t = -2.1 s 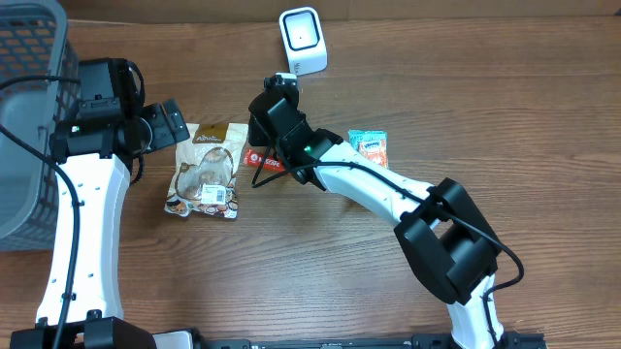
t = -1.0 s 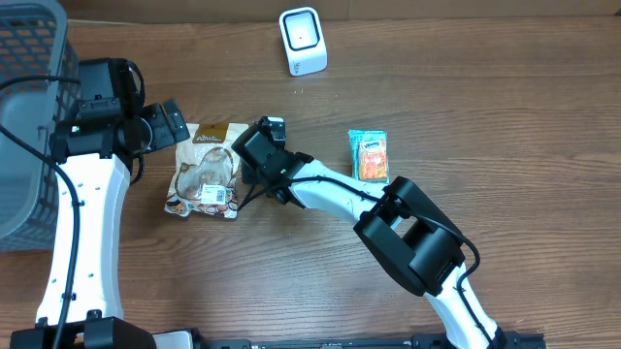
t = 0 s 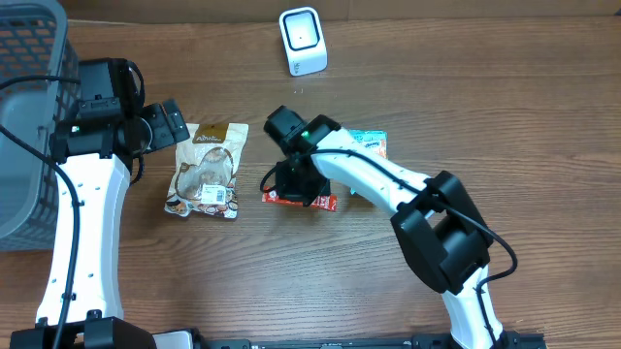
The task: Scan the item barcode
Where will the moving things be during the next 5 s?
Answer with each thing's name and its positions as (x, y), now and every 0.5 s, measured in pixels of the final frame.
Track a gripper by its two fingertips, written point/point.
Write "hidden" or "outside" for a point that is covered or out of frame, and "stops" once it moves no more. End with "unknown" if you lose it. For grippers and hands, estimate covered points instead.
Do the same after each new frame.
red stick sachet: (299, 200) (299, 200) (295, 194) (291, 188) (289, 185) (288, 182) (284, 181) (279, 180) stops
robot's right gripper: (293, 200)/(294, 200) (320, 214)/(322, 214) (326, 212)/(327, 212) (298, 165)/(300, 164) (300, 156)/(302, 156) (308, 172)/(310, 171) (297, 175)/(298, 175) (285, 162)/(289, 162) (286, 176)/(292, 177) (268, 191)/(277, 190) (275, 193)/(284, 192)

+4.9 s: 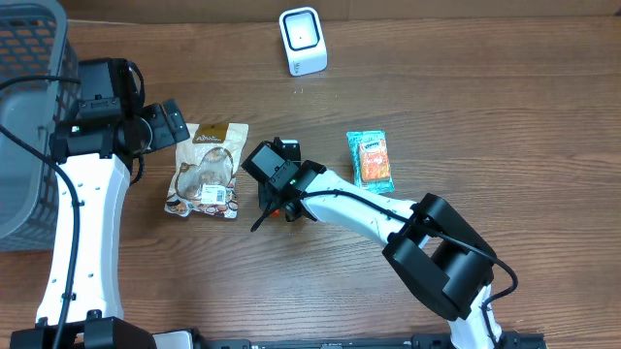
red stick sachet: (278, 181) (278, 181) (278, 181) (288, 179) (291, 178) (290, 180) (291, 180) (291, 180) (291, 180) (292, 182) (273, 164)
robot's right gripper: (274, 192)/(283, 192) (277, 194)/(291, 194) (277, 196)/(290, 197) (301, 191)/(314, 193) (303, 187)/(316, 187) (293, 199)/(304, 198) (294, 200)/(305, 197) (296, 199)/(304, 197) (292, 202)/(304, 198) (302, 204)/(302, 204) (279, 184)/(279, 184)

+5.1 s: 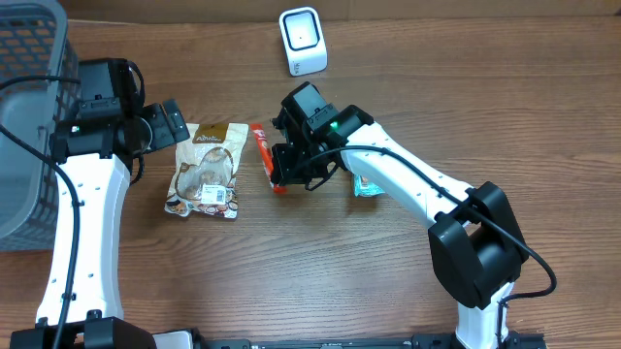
red stick sachet: (268, 159) (248, 158) (244, 151) (243, 149) (239, 145) (233, 138) (230, 136) (224, 141) (233, 162) (249, 175) (266, 185)
robot's left gripper: (127, 141)/(177, 123) (127, 141)/(177, 123) (127, 141)/(177, 123) (137, 135)/(186, 117) (203, 126)/(237, 111) (212, 128)/(233, 118) (223, 125)/(223, 125) (219, 129)/(219, 129) (226, 149)/(226, 149) (261, 167)/(261, 166) (260, 173)/(283, 171)
robot's right gripper: (274, 181)/(274, 181) (256, 178)/(256, 178) (253, 173)/(253, 173) (256, 170)/(256, 170) (249, 164)/(249, 164) (245, 159)/(245, 159) (244, 158)/(244, 158) (242, 155)/(246, 154) (252, 142)/(260, 141) (353, 109)/(368, 114) (385, 123)/(407, 128)

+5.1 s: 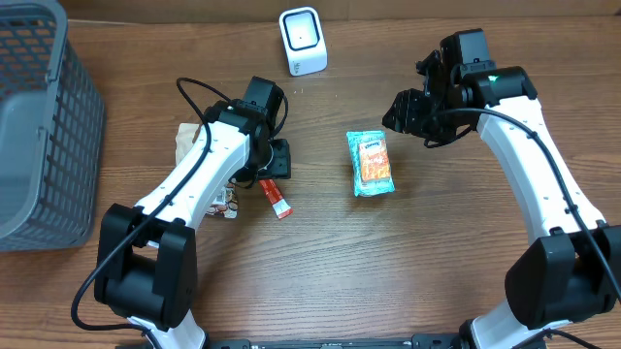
robot's left gripper: (259, 173)/(284, 171) (251, 173)/(293, 168) (222, 148)/(265, 134) (213, 147)/(256, 131) stops
robot's right gripper: (385, 123)/(408, 129) (388, 136)/(412, 142) (386, 146)/(408, 150) (374, 155)/(395, 155) (376, 156)/(396, 156) (374, 152)/(394, 153) (367, 158)/(387, 157) (353, 160)/(369, 159) (351, 162)/(366, 160) (352, 163)/(367, 160) (357, 162)/(371, 160)

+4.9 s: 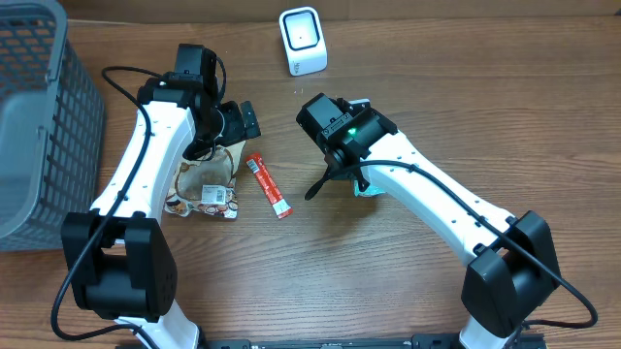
robot's right gripper: (357, 163)/(371, 160) (359, 162)/(374, 160) (364, 167)/(376, 165) (365, 156)/(366, 155) (305, 138)/(305, 138) (282, 165)/(282, 165) (269, 179)/(269, 179) (268, 177)/(269, 177) (267, 175)/(282, 178) (266, 174)/(284, 178) (263, 167)/(282, 170)

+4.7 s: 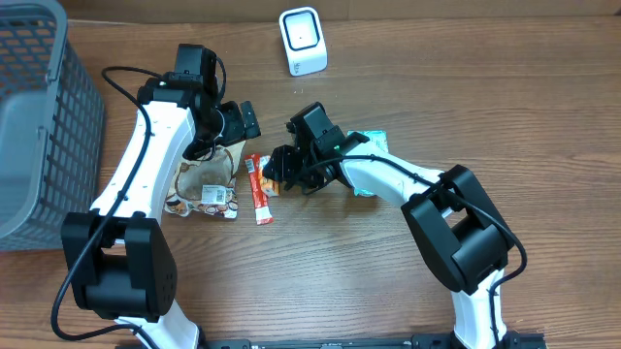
teal wipes pack: (371, 163) (371, 163) (371, 163) (371, 163) (371, 163) (371, 162) (370, 162) (362, 162) (346, 166) (335, 174) (335, 174)
robot's right gripper: (266, 174)/(284, 177) (269, 171)/(288, 174) (307, 148)/(331, 146) (385, 148)/(412, 151) (379, 158)/(402, 160) (379, 162)/(395, 163) (383, 162)/(383, 162) (372, 152)/(372, 152) (340, 156)/(340, 156) (337, 156)/(343, 155) (318, 162)/(329, 161)

